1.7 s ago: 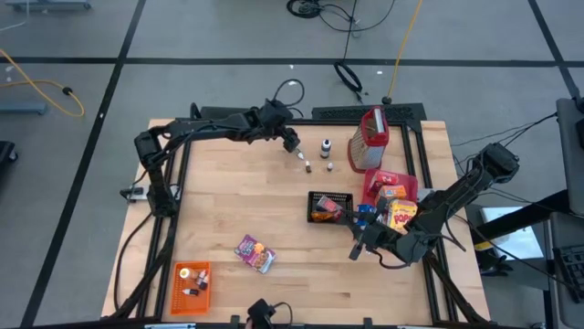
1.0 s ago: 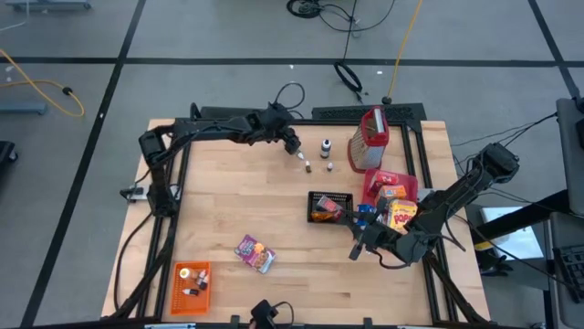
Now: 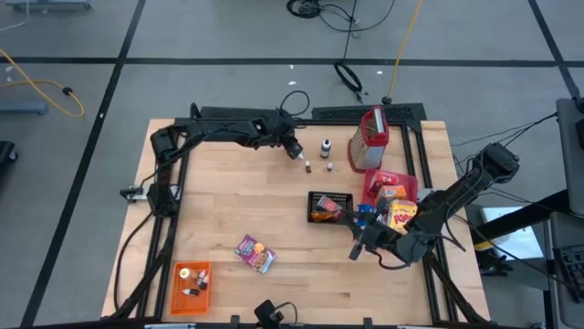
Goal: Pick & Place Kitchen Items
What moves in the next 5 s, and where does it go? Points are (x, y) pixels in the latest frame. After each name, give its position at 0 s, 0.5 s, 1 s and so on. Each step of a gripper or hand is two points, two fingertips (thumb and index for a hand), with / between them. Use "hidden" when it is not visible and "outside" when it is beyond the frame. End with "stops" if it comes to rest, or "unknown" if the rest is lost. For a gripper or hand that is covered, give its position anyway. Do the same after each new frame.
small purple-labelled can: hidden hidden (320, 178) (330, 185) (339, 193) (342, 198) stops
robot's left gripper: (289, 134)/(296, 141) (297, 138)/(303, 147) (320, 164)/(324, 176) (332, 174)/(334, 187) (340, 180)/(343, 193) (345, 187)/(348, 199) (344, 189)/(346, 203) (344, 177)/(348, 197) (325, 145)/(334, 162) (317, 130)/(328, 145) (318, 132)/(329, 146)

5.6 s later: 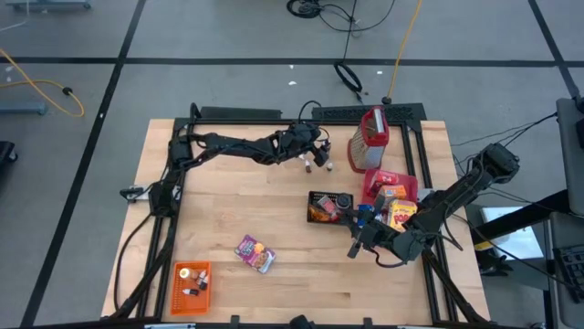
robot's left gripper: (318, 130)/(330, 144) (320, 131)/(329, 142) (326, 138)/(327, 140) (326, 140)/(326, 140) (322, 142)/(322, 142) (322, 135)/(326, 142) (327, 133)/(333, 142) (329, 138)/(329, 139) (325, 139)/(325, 139) (309, 146)/(310, 147) (275, 185)/(275, 186)

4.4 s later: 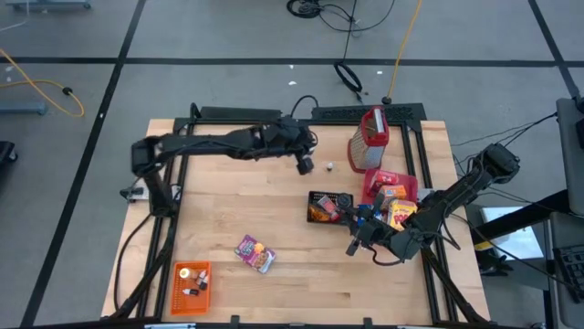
black and white bottle: hidden hidden (232, 244) (220, 257) (205, 273) (191, 290) (197, 287) (200, 286) (201, 295) (200, 301) (200, 301)
robot's left gripper: (315, 142)/(315, 143) (282, 176)/(282, 177) (248, 224)/(248, 225) (216, 264)/(216, 265) (198, 282)/(198, 283) (195, 277)/(195, 278) (198, 276)/(198, 279) (199, 273)/(200, 283) (196, 278)/(197, 288) (201, 269)/(202, 279) (231, 226)/(234, 237)

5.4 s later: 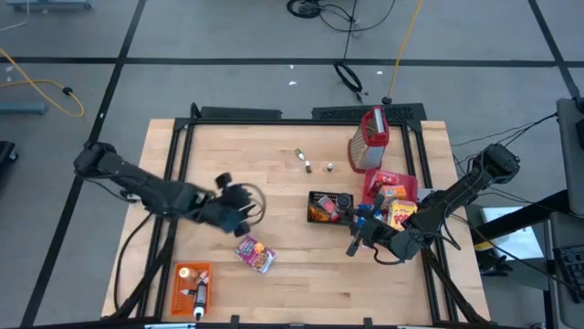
human hand: outside outside outside outside outside outside (276, 327)/(283, 321) (275, 326)/(282, 317) (276, 324)/(282, 313) (281, 319)/(280, 309) (273, 315)/(280, 308)
robot's left gripper: (252, 195)/(256, 204) (279, 173)/(281, 182) (287, 159)/(289, 167) (295, 152)/(295, 160) (300, 152)/(298, 161) (301, 148)/(298, 156) (300, 150)/(298, 158) (299, 148)/(296, 156) stops
robot's right gripper: (337, 210)/(338, 206) (337, 210)/(338, 206) (336, 208)/(338, 205) (335, 204)/(337, 201) (335, 203)/(337, 200) (335, 203)/(337, 200) (335, 200)/(337, 197) stops

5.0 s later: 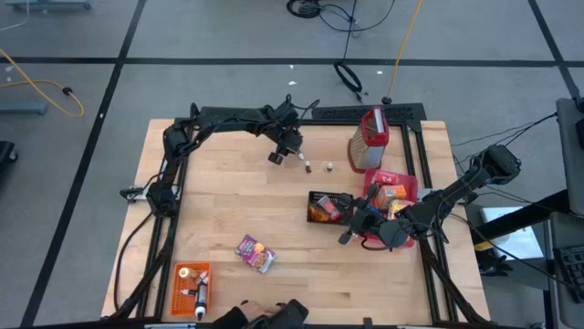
robot's left gripper: (298, 148)/(294, 154) (298, 152)/(294, 158) (295, 152)/(291, 158) (299, 149)/(296, 157) (292, 173)/(289, 180) (288, 192)/(286, 200) (292, 201)/(290, 210) (297, 200)/(295, 209) stops
robot's right gripper: (331, 199)/(333, 196) (331, 199)/(333, 196) (331, 200)/(333, 196) (330, 192)/(332, 189) (323, 174)/(325, 171) (327, 165)/(329, 162) (328, 168)/(330, 166) (326, 167)/(330, 163) (320, 168)/(324, 164) (328, 166)/(330, 162) (338, 159)/(338, 155)

